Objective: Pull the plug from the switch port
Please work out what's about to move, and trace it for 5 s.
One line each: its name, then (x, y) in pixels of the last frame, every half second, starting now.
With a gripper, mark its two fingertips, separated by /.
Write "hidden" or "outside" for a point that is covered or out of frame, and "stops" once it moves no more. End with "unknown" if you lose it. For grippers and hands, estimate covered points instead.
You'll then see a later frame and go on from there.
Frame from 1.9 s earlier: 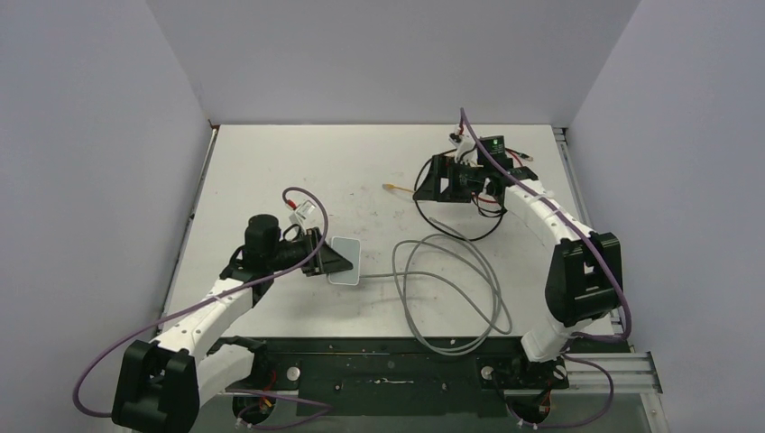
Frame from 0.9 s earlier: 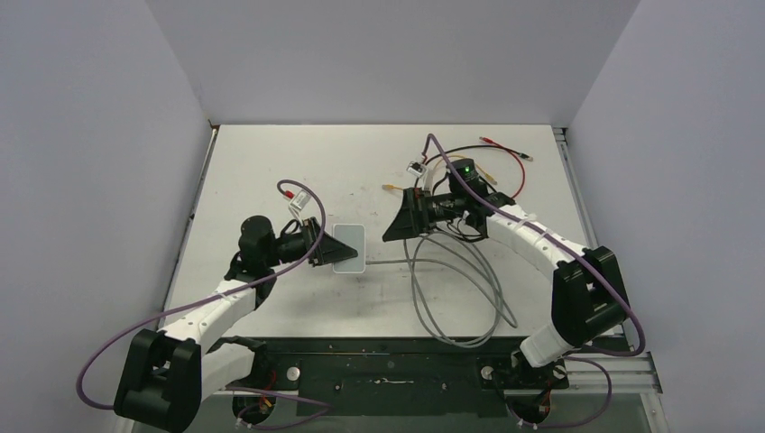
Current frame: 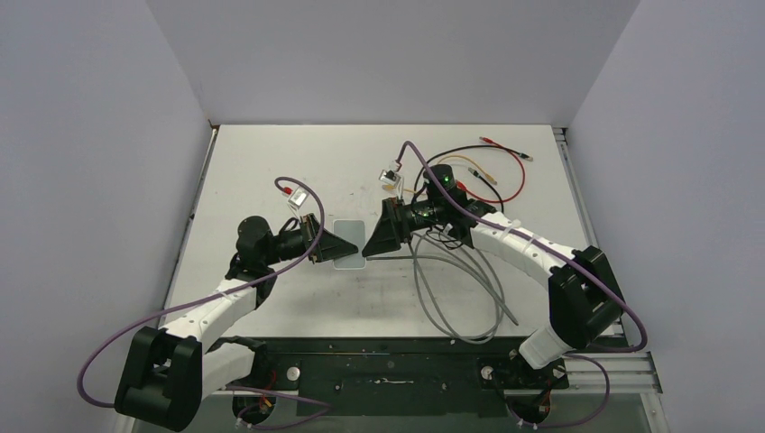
small grey network switch: (349, 244) (349, 244) (349, 243) (349, 243) (348, 243) (345, 244) (341, 243) (334, 242) (337, 253) (343, 265) (351, 284)
grey coiled ethernet cable: (455, 279) (460, 279) (462, 278) (463, 278) (462, 279) (462, 279) (461, 280) (463, 280) (457, 271) (454, 266) (458, 258)
robot's left gripper: (356, 247)/(357, 246) (356, 247)/(357, 246) (356, 245)/(356, 245) (356, 245)/(356, 245) (355, 245)/(356, 245) (355, 246)/(356, 246) (346, 245)/(347, 245) (340, 244)/(341, 244) (342, 256)/(344, 255) (347, 270)/(350, 267) (353, 291)/(357, 288)
robot's right gripper: (363, 252)/(369, 247) (365, 258)/(371, 254) (367, 259)/(370, 257) (366, 260)/(369, 259) (366, 261)/(367, 260) (367, 261)/(368, 260) (367, 261)/(368, 260) (372, 262)/(373, 262) (366, 240)/(368, 239) (367, 220)/(369, 219) (384, 201)/(385, 200)

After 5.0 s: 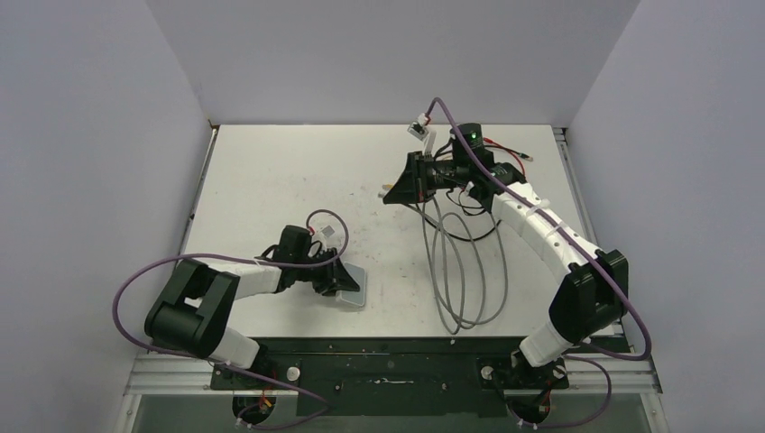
grey coiled ethernet cable: (458, 257) (460, 246) (463, 237) (458, 224) (454, 211) (447, 204) (444, 205) stops
robot's left gripper: (354, 290)/(358, 288) (363, 290)/(368, 289) (345, 288)/(366, 284) (315, 281)/(347, 277) (309, 272)/(342, 268) (307, 277)/(340, 272) (307, 278)/(340, 273) (309, 274)/(341, 268) (290, 255)/(316, 241) (253, 243)/(278, 224) (221, 255)/(252, 237)
robot's right gripper: (385, 199)/(386, 199) (394, 181)/(396, 180) (404, 163)/(407, 162) (409, 141)/(412, 142) (419, 109)/(422, 110) (432, 104)/(435, 105) (446, 94)/(469, 104) (456, 92)/(483, 102) (463, 140)/(493, 149) (476, 184)/(507, 194) (496, 207)/(528, 220)

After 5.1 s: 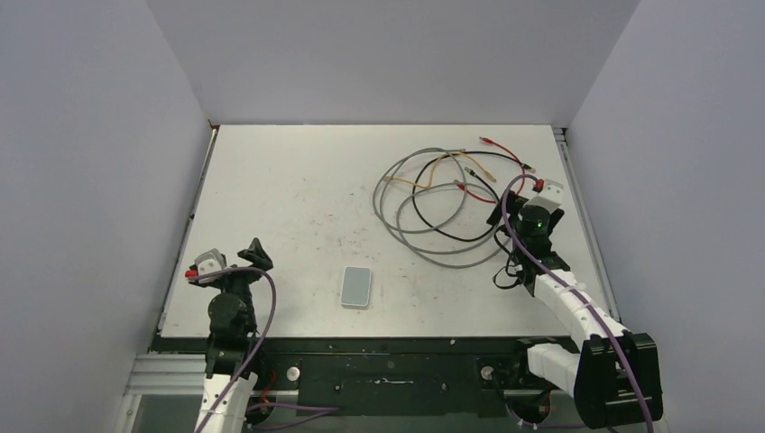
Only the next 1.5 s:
robot's left gripper: (222, 254)/(255, 238) (243, 254)/(278, 250) (250, 226)/(284, 222) (248, 224)/(282, 219)
robot's right gripper: (499, 207)/(531, 219) (509, 240)/(542, 252) (505, 225)/(537, 234) (500, 222)/(532, 229)

